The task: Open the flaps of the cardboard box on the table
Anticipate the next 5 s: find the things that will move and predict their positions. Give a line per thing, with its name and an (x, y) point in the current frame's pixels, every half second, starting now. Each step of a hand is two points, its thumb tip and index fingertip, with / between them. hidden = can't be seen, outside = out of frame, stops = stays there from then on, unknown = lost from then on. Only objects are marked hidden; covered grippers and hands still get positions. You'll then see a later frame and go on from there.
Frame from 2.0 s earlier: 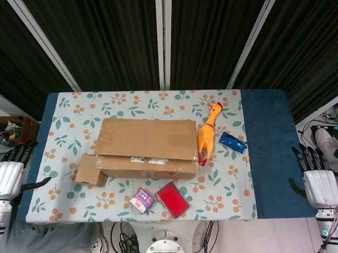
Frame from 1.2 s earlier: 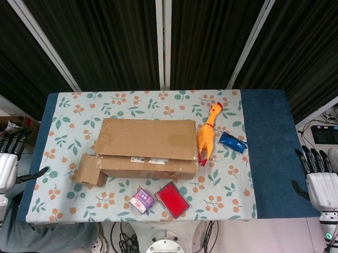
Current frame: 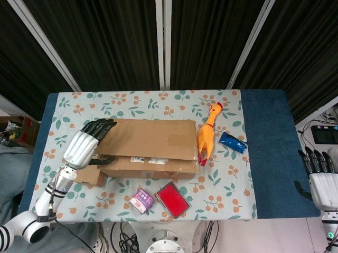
large cardboard box: (147, 149) (147, 149) (148, 149) (148, 136) (148, 145) (147, 148) stops
left robot hand: (115, 159)/(117, 123) (114, 153)/(124, 117) (117, 123)/(119, 91) (121, 99)/(120, 65) (98, 116)/(91, 81) (66, 153)/(55, 120) (52, 170)/(34, 139) (50, 172)/(30, 140) (44, 171)/(24, 140) (45, 172)/(25, 141) (48, 172)/(28, 141)
right robot hand: (295, 181)/(298, 151) (296, 181)/(300, 150) (297, 181)/(303, 150) (298, 178)/(304, 147) (284, 167)/(278, 140) (237, 148)/(219, 126) (190, 133)/(173, 115) (165, 137)/(148, 123) (164, 139)/(148, 124) (162, 133)/(151, 118) (161, 141)/(146, 124)

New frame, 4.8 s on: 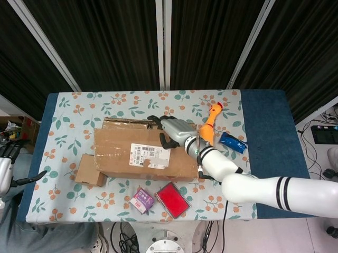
large cardboard box: (147, 149) (146, 150) (147, 162) (147, 162) (147, 162) (147, 162) (147, 162) (147, 162) (147, 162) (148, 162) (153, 162)
left robot hand: (46, 171)/(27, 141) (49, 172)/(29, 141) (50, 173)/(29, 142) (49, 173)/(27, 142) (46, 172)/(26, 141) (45, 170)/(24, 139) (43, 169)/(23, 138) (44, 168)/(24, 137) (50, 168)/(30, 136) (58, 167)/(44, 134) (65, 165)/(52, 132)
right robot hand: (161, 133)/(148, 118) (162, 152)/(143, 134) (170, 183)/(145, 164) (178, 167)/(154, 149) (170, 164)/(152, 147) (160, 166)/(145, 148) (157, 165)/(143, 146) (157, 159)/(143, 137) (168, 152)/(157, 138) (196, 146)/(186, 136) (224, 140)/(210, 128)

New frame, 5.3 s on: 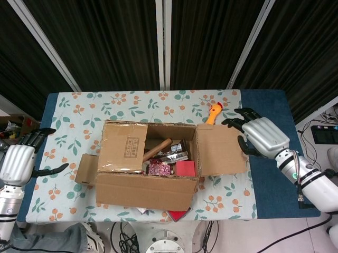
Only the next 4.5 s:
large cardboard box: (156, 162) (152, 162) (152, 162) (152, 162) (152, 162) (150, 162) (148, 162) (146, 162) (141, 162) (136, 163)
left robot hand: (69, 164)/(56, 130) (102, 159)/(97, 120) (165, 167)/(172, 132) (163, 170)/(167, 143) (152, 172)/(153, 147) (142, 171)/(142, 146) (134, 169)/(133, 145) (109, 162)/(103, 137) (76, 153)/(69, 133) (41, 139)/(53, 122)
right robot hand: (239, 137)/(222, 123) (259, 130)/(247, 99) (269, 135)/(265, 101) (273, 137)/(267, 103) (270, 136)/(264, 104) (270, 137)/(264, 104) (268, 137)/(261, 105) (265, 139)/(257, 107) (265, 141)/(258, 109) (267, 142)/(261, 110)

